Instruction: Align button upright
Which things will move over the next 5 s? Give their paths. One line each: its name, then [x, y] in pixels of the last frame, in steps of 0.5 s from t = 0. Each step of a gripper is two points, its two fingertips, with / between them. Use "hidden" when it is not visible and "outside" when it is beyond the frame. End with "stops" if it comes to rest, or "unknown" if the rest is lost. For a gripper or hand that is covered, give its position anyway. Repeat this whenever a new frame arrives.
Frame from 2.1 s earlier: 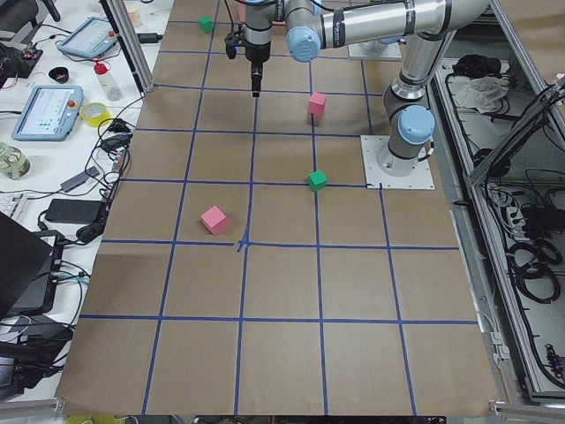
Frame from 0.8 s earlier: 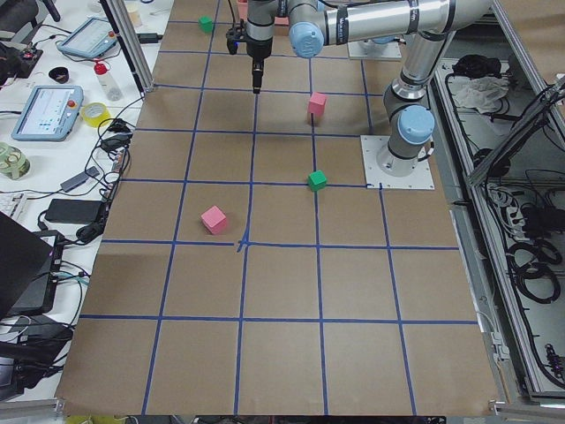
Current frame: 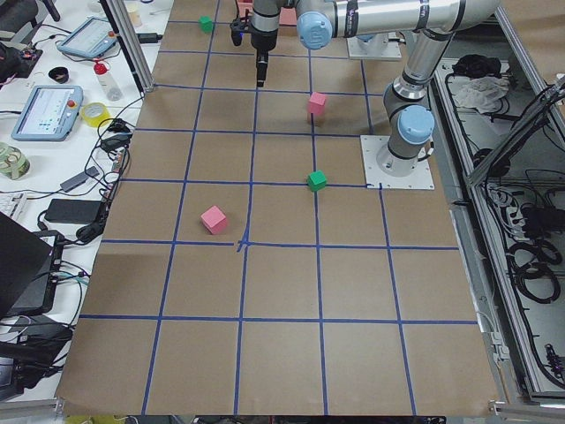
robot's right gripper: outside [266, 1]/outside [265, 4]/outside [266, 10]/[266, 0] [268, 15]/[268, 6] [268, 14]/[268, 10] [264, 1]/outside outside [250, 31]/[250, 25] [250, 73]/[251, 67] [254, 92]/[254, 87]

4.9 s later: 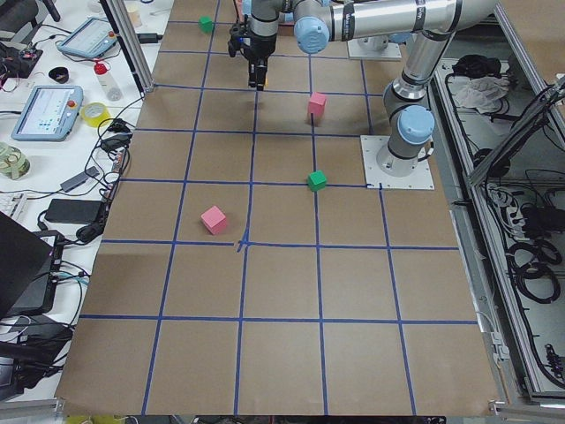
robot's right gripper: [254, 88]/[254, 83] [256, 95]/[255, 89] [260, 97]/[259, 91] [258, 89]/[256, 78] [262, 34]/[261, 23] outside outside outside stops

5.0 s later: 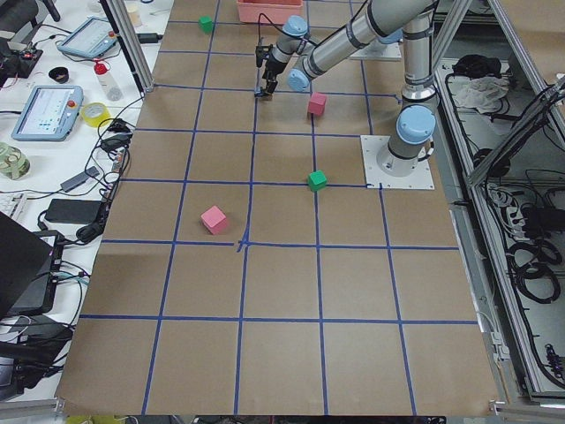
robot's left gripper: [265, 96]/[264, 81] [265, 99]/[264, 85] [265, 99]/[265, 90] [264, 91]/[262, 85] [257, 89]/[252, 84] [256, 81]/[249, 78] [264, 78]/[257, 77] [266, 77]/[259, 76] [267, 79]/[260, 78] [269, 80]/[250, 79] [252, 93]/[231, 89]

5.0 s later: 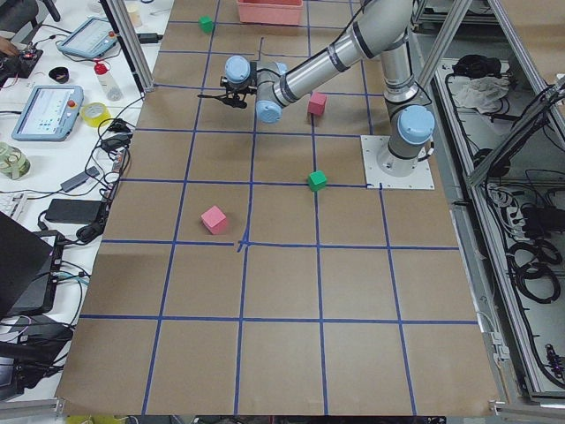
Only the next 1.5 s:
robot's left gripper: [252, 93]/[231, 89] [243, 118]/[223, 107] [239, 115]/[230, 98] [242, 96]/[239, 76]

